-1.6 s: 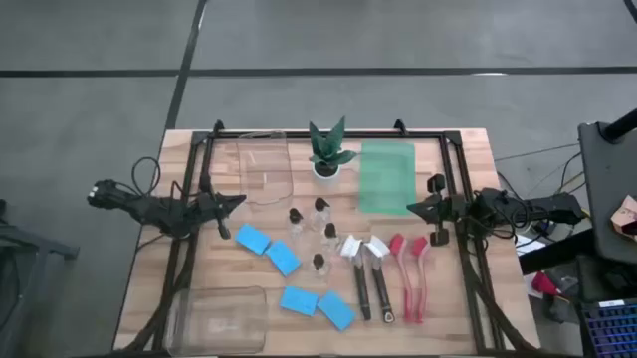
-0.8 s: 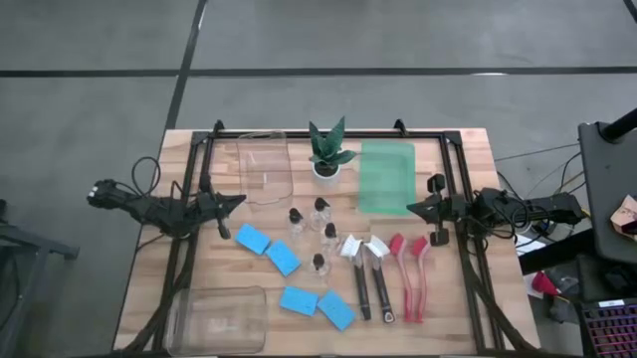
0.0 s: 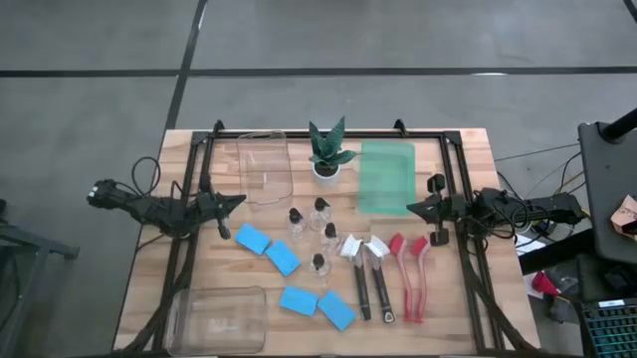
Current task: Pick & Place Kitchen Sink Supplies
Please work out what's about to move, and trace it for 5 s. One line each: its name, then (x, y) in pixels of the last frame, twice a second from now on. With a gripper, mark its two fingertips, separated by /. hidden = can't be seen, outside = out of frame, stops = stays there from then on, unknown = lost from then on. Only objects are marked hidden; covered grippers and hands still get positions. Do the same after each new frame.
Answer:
robot's right gripper: (407, 207)/(407, 207) (408, 206)/(408, 206) (408, 214)/(408, 214) (384, 220)/(382, 208) (353, 235)/(351, 217) (333, 243)/(332, 226) (329, 240)/(329, 222) (328, 238)/(328, 222) (328, 238)/(328, 222) (329, 239)/(329, 223) (346, 238)/(346, 222)

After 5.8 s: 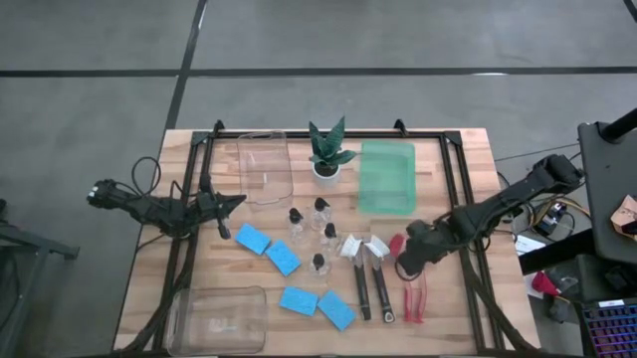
red dish brush: (421, 278) (421, 278) (421, 278) (426, 279) (420, 268) (410, 234) (400, 196) (393, 170) (389, 174) (387, 177) (385, 180)
robot's right gripper: (411, 268)/(423, 262) (416, 272)/(428, 264) (418, 272)/(425, 266) (420, 270)/(422, 268) (414, 260)/(416, 259) (398, 215)/(400, 213) (391, 157)/(393, 156) (387, 163)/(389, 161) (382, 168)/(384, 166) (382, 174)/(384, 172) (382, 176)/(387, 170)

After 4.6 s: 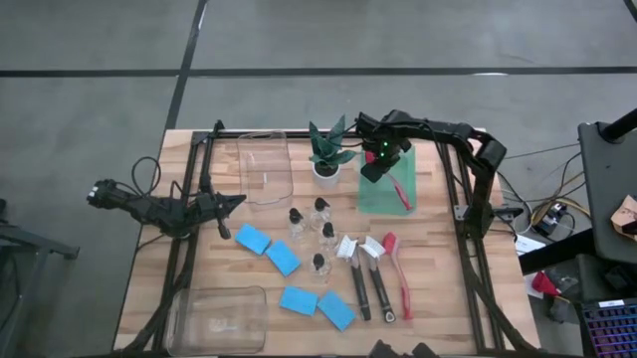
robot's right gripper: (382, 174)/(384, 172) (385, 176)/(391, 170) (390, 179)/(398, 173) (390, 220)/(398, 214) (398, 246)/(404, 241) (397, 258)/(402, 254) (393, 262)/(399, 258) (392, 264)/(399, 260) (388, 267)/(394, 262) (394, 264)/(401, 259) (396, 265)/(402, 261)

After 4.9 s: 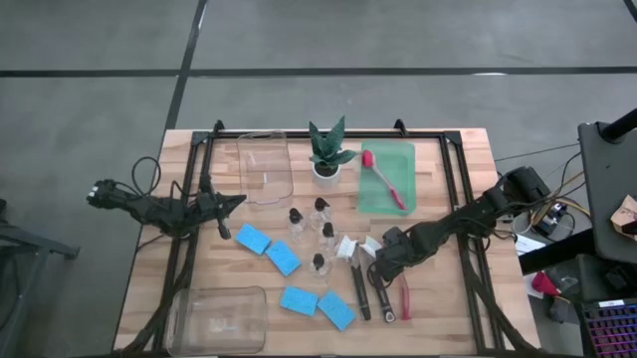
red dish brush: (399, 274) (406, 274) (414, 267) (398, 201) (390, 175) stops
robot's right gripper: (396, 266)/(402, 261) (398, 264)/(400, 263) (407, 255)/(409, 254) (391, 192)/(393, 190) (391, 153)/(393, 152) (383, 162)/(385, 161) (382, 166)/(384, 165) (380, 168)/(386, 164) (384, 174)/(393, 167) (380, 207)/(388, 198) (376, 247)/(384, 237)

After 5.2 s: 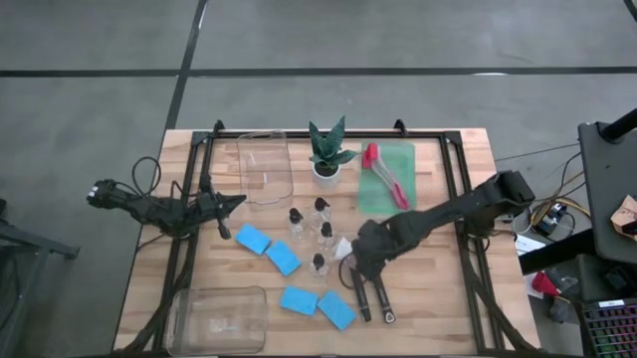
black and white brush with ring handle: (377, 278) (377, 278) (377, 278) (380, 278) (383, 278) (389, 258) (391, 226) (393, 194) (395, 162) (393, 171) (392, 173)
robot's right gripper: (375, 260)/(384, 250) (369, 277)/(378, 267) (371, 281)/(383, 271) (374, 282)/(383, 273) (379, 280)/(383, 276) (387, 266)/(391, 261) (385, 222)/(390, 218) (391, 177)/(395, 174) (390, 166)/(395, 164) (388, 177)/(392, 174) (386, 177)/(394, 172)

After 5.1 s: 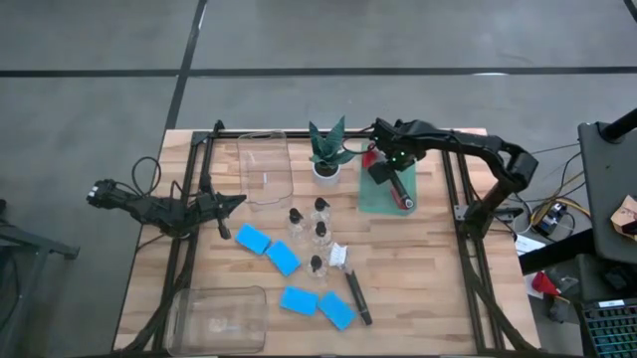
black and white dish brush: (352, 282) (352, 282) (352, 282) (352, 282) (352, 282) (354, 281) (362, 275) (370, 270) (373, 234) (376, 198) (379, 162)
robot's right gripper: (385, 176)/(395, 170) (379, 188)/(391, 180) (370, 228)/(380, 218) (356, 263)/(366, 252) (350, 279)/(360, 267) (349, 284)/(358, 272) (356, 279)/(362, 272) (365, 268)/(368, 263) (368, 214)/(373, 209) (383, 166)/(389, 164) (376, 162)/(381, 160)

